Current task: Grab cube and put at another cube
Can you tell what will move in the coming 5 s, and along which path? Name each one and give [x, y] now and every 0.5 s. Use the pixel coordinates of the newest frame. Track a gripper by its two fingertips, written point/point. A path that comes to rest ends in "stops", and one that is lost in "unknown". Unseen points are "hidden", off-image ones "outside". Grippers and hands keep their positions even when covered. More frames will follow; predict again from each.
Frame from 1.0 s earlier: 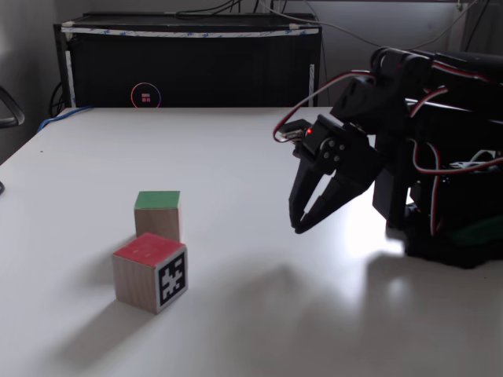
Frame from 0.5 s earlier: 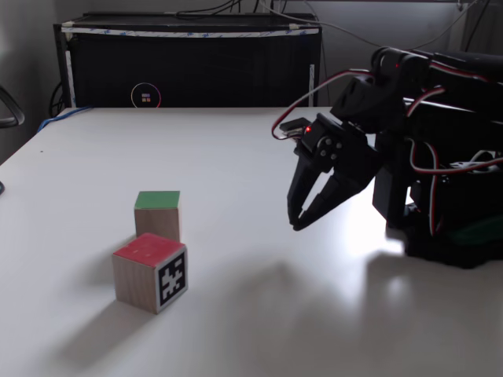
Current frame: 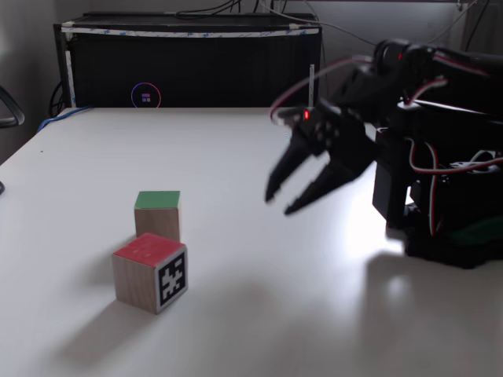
wooden cube with green top: [158, 218] [158, 218] [158, 218] [158, 218] [158, 218] [158, 218] [156, 212] [153, 205] [151, 198] [173, 194] [190, 194]
gripper: [288, 222]/[275, 214] [254, 194]/[227, 181] [220, 196]/[181, 183] [190, 181]/[134, 164] [181, 203]/[123, 193] [179, 223]/[123, 218] [176, 235]/[125, 232] [172, 234]/[135, 231] [173, 224]/[137, 221] [193, 191]/[147, 182] [207, 218]/[155, 210]

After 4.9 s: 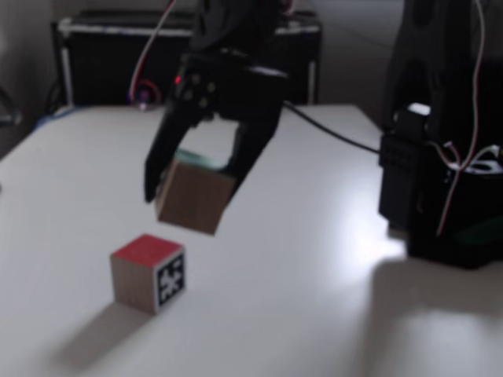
wooden cube with green top: [196, 192] [163, 203] [147, 214] [154, 222] [155, 226] stops
gripper: [216, 211]/[164, 202] [175, 237]/[124, 231] [168, 232]/[120, 226] [176, 241]/[127, 238] [184, 242]/[112, 242] [199, 206]/[114, 205] [263, 176]/[185, 146] [258, 210]/[239, 197] [283, 232]/[283, 232] [296, 228]/[296, 228] [293, 223]/[293, 223]

